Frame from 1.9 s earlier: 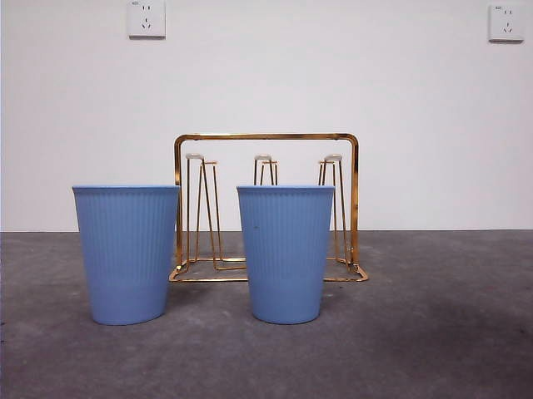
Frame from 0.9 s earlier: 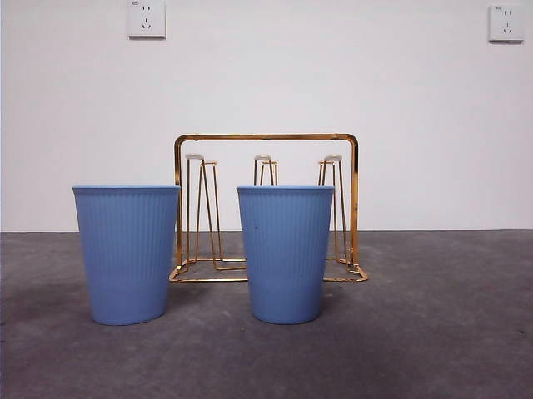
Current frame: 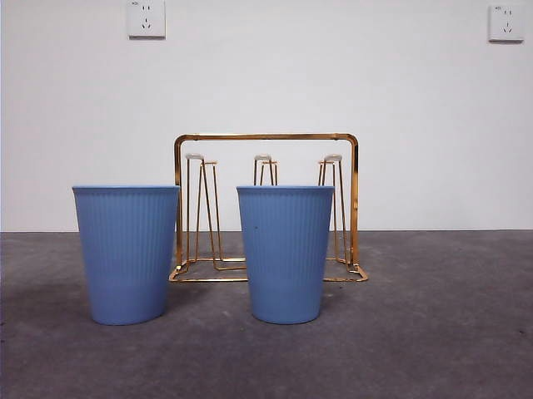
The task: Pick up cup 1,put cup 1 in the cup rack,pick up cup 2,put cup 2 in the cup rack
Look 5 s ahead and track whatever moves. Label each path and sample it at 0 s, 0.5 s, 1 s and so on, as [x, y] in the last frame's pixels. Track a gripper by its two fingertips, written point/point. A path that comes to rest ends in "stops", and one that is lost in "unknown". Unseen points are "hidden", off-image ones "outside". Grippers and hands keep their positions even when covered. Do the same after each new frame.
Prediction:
blue ribbed cup: [286, 251] [286, 251] [286, 251] [286, 251] [288, 247] [294, 239] hidden hidden hidden hidden hidden
right gripper: outside outside outside [318, 145]/[385, 186] [313, 212]/[354, 229] [331, 208]/[341, 213] outside outside outside outside outside

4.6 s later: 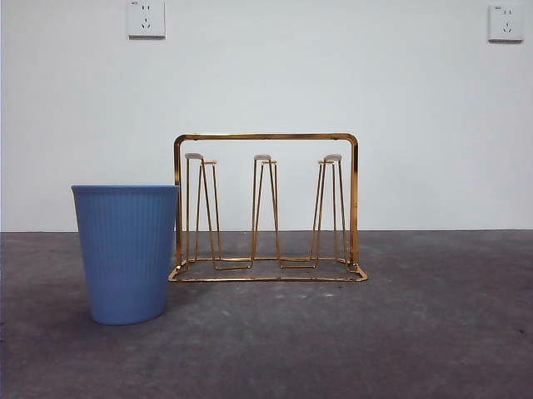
blue ribbed cup: hidden hidden hidden hidden hidden hidden [342, 11] [346, 46] [340, 91] [337, 121] [340, 149]
left gripper: outside outside outside outside outside outside outside outside [312, 75]/[365, 67] [310, 105]/[361, 98] [311, 133]/[362, 128]

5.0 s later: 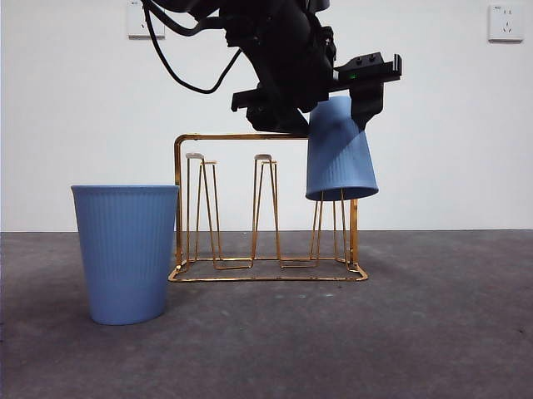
blue ribbed cup: [340, 150] [341, 173] [341, 193] [342, 201] [342, 201] [336, 201] stops
left gripper: [311, 135]/[362, 130] [312, 157]/[363, 152] [312, 174]/[364, 170] [311, 183]/[365, 178] [310, 196]/[371, 190] [317, 251]/[397, 245] [351, 119]/[440, 101] outside outside outside outside
right gripper: outside outside outside outside outside outside outside [254, 0]/[324, 10] [185, 63]/[257, 94] [136, 154]/[209, 187] [151, 213]/[184, 225]

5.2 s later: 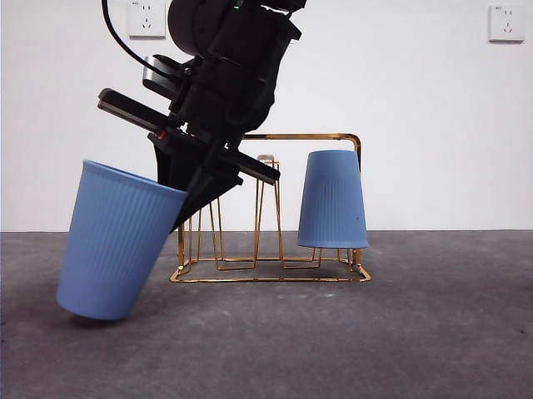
blue ribbed cup: [115, 241] [180, 27] hidden hidden hidden hidden hidden hidden hidden hidden [182, 28]
right gripper: [163, 228]/[172, 232] [218, 10]/[228, 18] outside outside outside outside outside outside outside outside outside

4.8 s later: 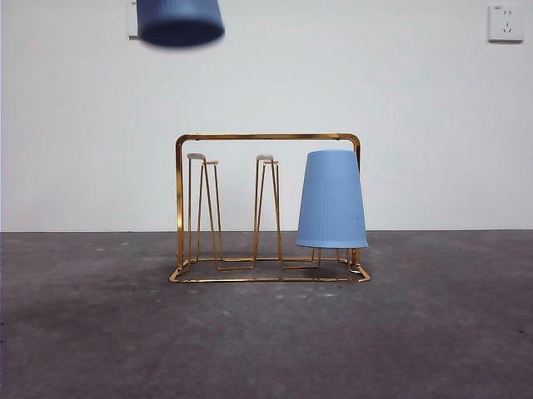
blue ribbed cup: [179, 12] [187, 57] [191, 94] [194, 134] [197, 183] [194, 202] stops
left gripper: outside [157, 47]/[223, 44] [162, 85]/[226, 84] [167, 125]/[229, 126] [170, 171]/[231, 176] [167, 192]/[230, 198] [153, 233]/[227, 239] [149, 219]/[238, 215] [107, 24]/[208, 0] outside outside

